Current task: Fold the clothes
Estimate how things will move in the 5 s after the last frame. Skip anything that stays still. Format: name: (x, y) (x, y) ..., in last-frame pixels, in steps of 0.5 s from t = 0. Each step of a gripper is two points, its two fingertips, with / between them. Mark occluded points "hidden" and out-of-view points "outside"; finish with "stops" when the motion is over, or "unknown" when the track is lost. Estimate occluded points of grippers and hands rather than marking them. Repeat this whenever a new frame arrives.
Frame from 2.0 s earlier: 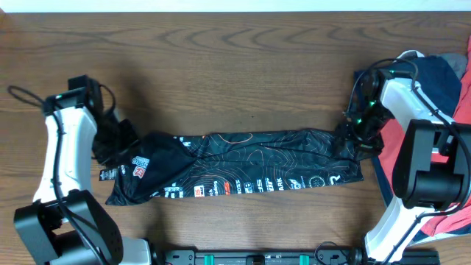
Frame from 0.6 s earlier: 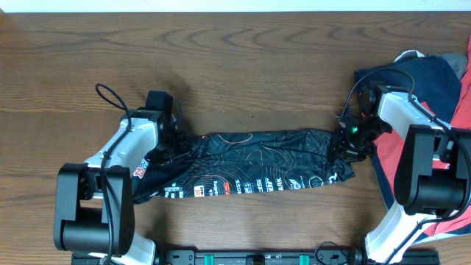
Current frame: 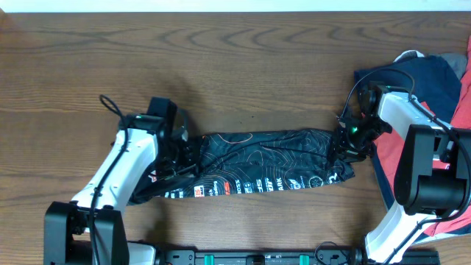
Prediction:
black printed jersey: (235, 165) (235, 165) (236, 165) (237, 165) (224, 166) (214, 167) (212, 167) (212, 167) (212, 167) (212, 167) (205, 166)
robot's left gripper: (194, 176)/(195, 176) (186, 181)/(196, 178) (176, 168)/(187, 164) (162, 166)/(172, 161) (155, 167)/(168, 160) (154, 167)/(168, 160) (154, 167)/(168, 160) (147, 170)/(168, 159) (130, 175)/(161, 162) (135, 177)/(158, 169) (145, 166)/(146, 166)
robot's right gripper: (329, 159)/(338, 162) (327, 158)/(339, 162) (332, 160)/(334, 160) (346, 158)/(346, 158) (316, 144)/(316, 144) (266, 153)/(266, 153) (233, 165)/(244, 161) (263, 147)/(279, 144) (279, 142)/(295, 140) stops

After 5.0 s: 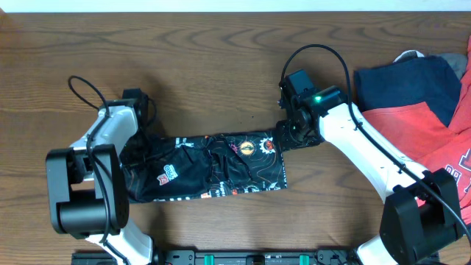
black printed jersey: (205, 166) (202, 165) (201, 165) (200, 165) (199, 165) (194, 164) (196, 166) (210, 165) (226, 164) (238, 163) (241, 163)
robot's left gripper: (145, 166)/(146, 166) (122, 166)/(141, 159) (109, 167)/(138, 157) (112, 168)/(138, 157) (115, 169)/(138, 156) (126, 160)/(131, 157) (126, 169)/(126, 169) (161, 151)/(162, 151) (216, 145)/(217, 144) (243, 143)/(248, 142) (219, 125)/(241, 118)
robot's right gripper: (281, 144)/(298, 142) (287, 146)/(303, 144) (290, 150)/(307, 148) (291, 151)/(308, 149) (291, 152)/(308, 150) (292, 152)/(308, 150) (302, 145)/(319, 146) (311, 141)/(328, 142) (311, 143)/(329, 144) (312, 144)/(329, 145) (293, 135)/(309, 134)

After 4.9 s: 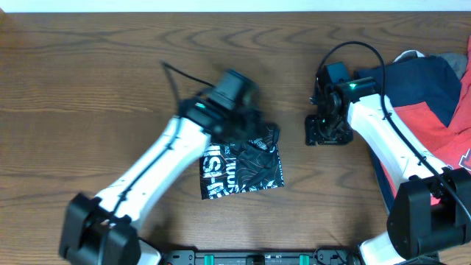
black printed jersey: (241, 163) (241, 163) (241, 165) (237, 174) (238, 175) (238, 176) (240, 178) (206, 146) (130, 103) (73, 114) (73, 114)
robot's left gripper: (237, 132)/(259, 127) (193, 124)/(214, 115) (193, 149)/(213, 142) (183, 173)/(204, 167) (186, 136)/(219, 128) (214, 136)/(241, 138) (239, 152)/(249, 152) (217, 128)/(218, 128) (92, 94)/(93, 93) (38, 137)/(38, 106) (44, 103)/(57, 73)
robot's right gripper: (304, 141)/(322, 141) (252, 146)/(267, 140) (271, 166)/(271, 166) (300, 171)/(302, 170) (291, 163)/(294, 162) (299, 155)/(308, 155) (317, 149)/(326, 150) (318, 150)/(327, 150) (319, 149)/(328, 150) (318, 147)/(327, 148) (297, 125)/(326, 129)

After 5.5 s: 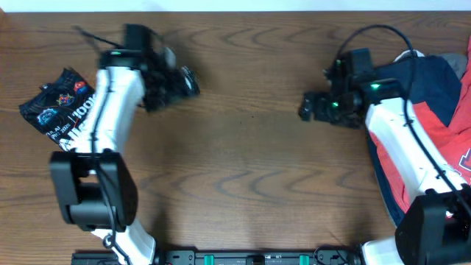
robot's left gripper: (169, 113)/(201, 103) (156, 165)/(193, 159) (156, 162)/(194, 167) (141, 175)/(182, 184) (141, 175)/(182, 184) (141, 175)/(182, 185) (141, 175)/(182, 185) (141, 175)/(182, 185) (141, 175)/(182, 185) (141, 176)/(182, 185) (131, 180)/(171, 181)
robot's right gripper: (304, 116)/(337, 122) (326, 155)/(362, 165) (348, 144)/(389, 153) (365, 157)/(408, 167) (365, 159)/(407, 169) (353, 157)/(396, 160) (338, 148)/(379, 144) (329, 152)/(369, 145) stops

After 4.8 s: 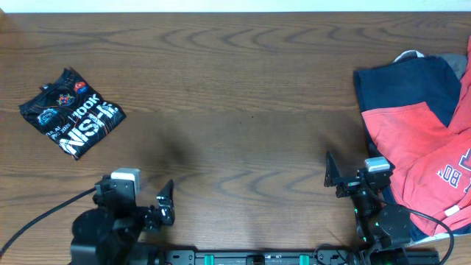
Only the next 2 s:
robot's left gripper: (130, 180)/(171, 182) (136, 167)/(174, 168) (132, 150)/(171, 151) stops

